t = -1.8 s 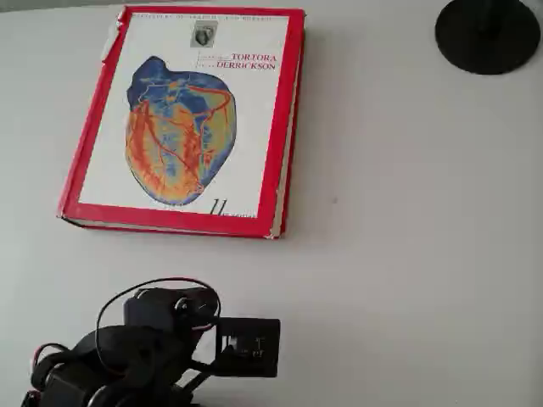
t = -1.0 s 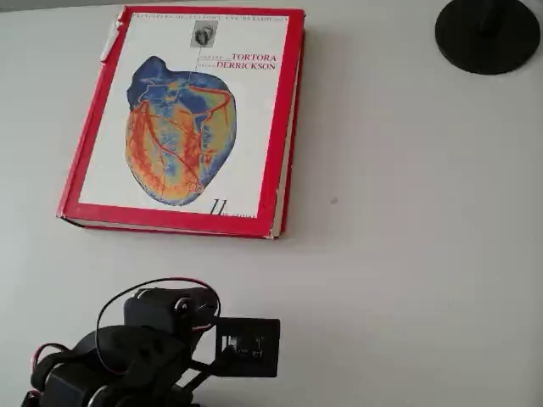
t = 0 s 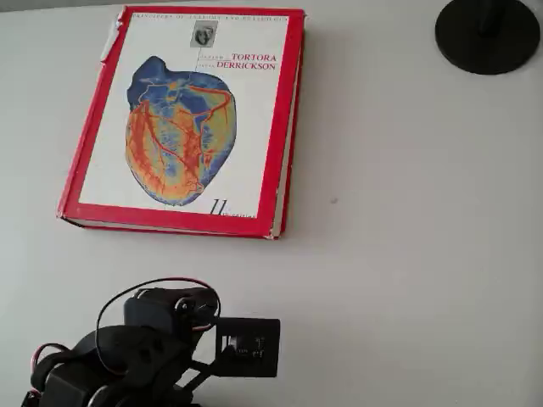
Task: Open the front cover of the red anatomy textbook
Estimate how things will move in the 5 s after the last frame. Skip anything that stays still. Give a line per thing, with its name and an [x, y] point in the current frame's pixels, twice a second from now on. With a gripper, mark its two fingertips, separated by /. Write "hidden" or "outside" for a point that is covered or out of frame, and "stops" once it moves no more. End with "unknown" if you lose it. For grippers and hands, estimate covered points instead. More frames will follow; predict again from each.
black robot gripper: [212, 292]/[214, 298] [212, 292]/[214, 298] [215, 290]/[217, 297] [217, 282]/[219, 291] [214, 253]/[218, 266] [218, 230]/[222, 250] [222, 206]/[227, 234] [225, 205]/[229, 234] [220, 198]/[222, 230] [201, 177]/[203, 212] [148, 140]/[157, 179]

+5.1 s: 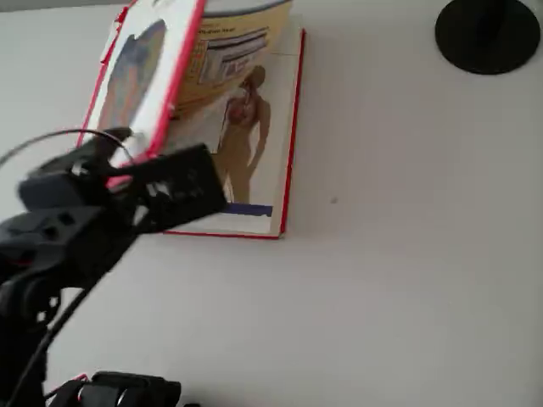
red anatomy textbook: [185, 114] [170, 113] [149, 113] [173, 118] [187, 121] [187, 121] [187, 121] [187, 121] [186, 119] [184, 118] [149, 113]
black robot gripper: [130, 131]/[142, 171] [4, 83]/[27, 129] outside outside outside [158, 152]/[185, 228] [186, 156]/[207, 229] [213, 160]/[229, 230] [184, 137]/[205, 211] [33, 40]/[72, 148] outside

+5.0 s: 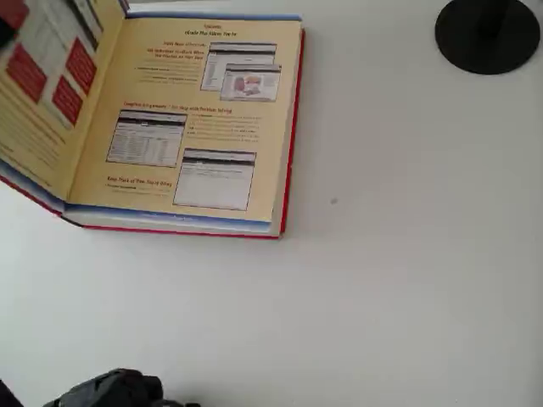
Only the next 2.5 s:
black robot gripper: outside outside [53, 70]/[83, 165] [157, 217]/[165, 254] [195, 283]/[197, 295] [183, 284]/[186, 294]

